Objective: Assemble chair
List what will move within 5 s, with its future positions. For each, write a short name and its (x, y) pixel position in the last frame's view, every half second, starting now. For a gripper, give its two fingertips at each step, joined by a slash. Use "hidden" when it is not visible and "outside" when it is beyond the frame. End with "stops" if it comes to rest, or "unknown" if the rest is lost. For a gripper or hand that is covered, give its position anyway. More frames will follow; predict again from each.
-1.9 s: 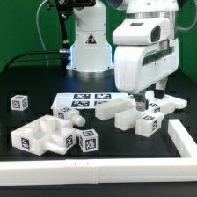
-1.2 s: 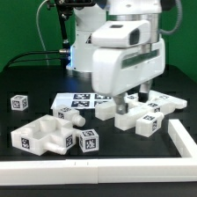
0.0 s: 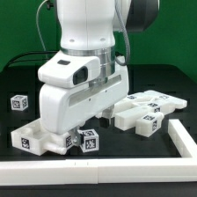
white cube nut with tags: (89, 140) (89, 140) (93, 139) (103, 118) (94, 109) (81, 98) (65, 93) (57, 94) (54, 96) (52, 100) (51, 103)
gripper: (80, 143)/(101, 129) (79, 149)/(100, 135) (85, 146)/(97, 138) (96, 126)/(108, 118) (88, 114)/(100, 107) (67, 99)/(79, 92) (60, 100)/(70, 94) (50, 99)/(59, 93) (47, 97)/(55, 91) (46, 102)/(54, 96) (46, 108)/(54, 102)

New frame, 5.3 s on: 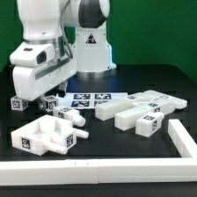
gripper: (45, 107)/(59, 97) (58, 87)/(77, 78) (59, 88)/(78, 78) (83, 96)/(109, 89) (84, 96)/(111, 89) (86, 96)/(113, 90) (86, 96)/(113, 90) (105, 101)/(138, 99) (120, 107)/(154, 106) (129, 120)/(161, 122) (135, 123)/(168, 124)

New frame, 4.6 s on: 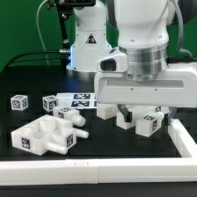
white chair leg: (149, 124) (149, 124) (149, 124) (146, 123) (140, 107) (149, 94) (165, 97) (179, 109) (176, 113) stops
white chair backrest: (143, 107) (143, 107) (143, 107) (132, 103) (129, 102) stops
gripper: (132, 122)/(164, 124) (134, 124)/(166, 125) (126, 127)/(158, 127) (136, 128)/(151, 128) (131, 108)/(146, 107) (139, 97)/(153, 96) (153, 100)/(168, 99) (176, 117)/(189, 116) (171, 121)/(184, 120) (158, 116)/(187, 114) (137, 106)/(169, 102)

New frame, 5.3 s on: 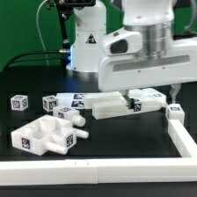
white chair seat with pegs: (46, 135) (46, 135) (46, 135) (46, 135) (46, 136) (46, 138) (46, 139) (46, 139) (46, 139) (45, 139) (44, 139)
gripper: (136, 107)/(168, 103) (94, 114)/(126, 110) (71, 113)/(104, 110) (63, 118)/(97, 115) (54, 133)/(87, 132) (54, 135)/(79, 135) (66, 136)/(67, 136) (64, 130)/(64, 130) (51, 136)/(75, 138) (48, 143)/(79, 146) (50, 143)/(76, 146)

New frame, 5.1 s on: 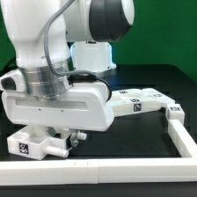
white chair seat with pegs: (43, 139) (81, 139) (93, 137) (105, 134) (108, 132) (111, 131) (124, 134) (134, 139) (140, 143) (154, 143) (147, 143)
gripper: (54, 143)/(72, 145) (107, 139)/(109, 139) (118, 135)/(119, 135) (138, 131)/(139, 131) (139, 130)/(141, 130) (139, 129)/(141, 129) (154, 128)/(156, 128) (151, 129)/(152, 128) (139, 125)/(139, 124) (137, 128)/(137, 127) (132, 129)/(131, 128)

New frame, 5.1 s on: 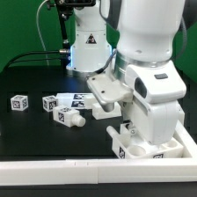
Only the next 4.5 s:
white chair seat with pegs: (145, 143) (155, 145) (158, 145) (156, 146) stops
gripper: (129, 131)/(128, 130) (141, 131)/(141, 130) (146, 131)/(146, 130) (146, 136)/(143, 125) (140, 116)/(150, 97) (136, 115)/(157, 101) (161, 104)/(193, 106) (158, 105)/(189, 106) (165, 102)/(194, 102) (162, 110)/(191, 110)

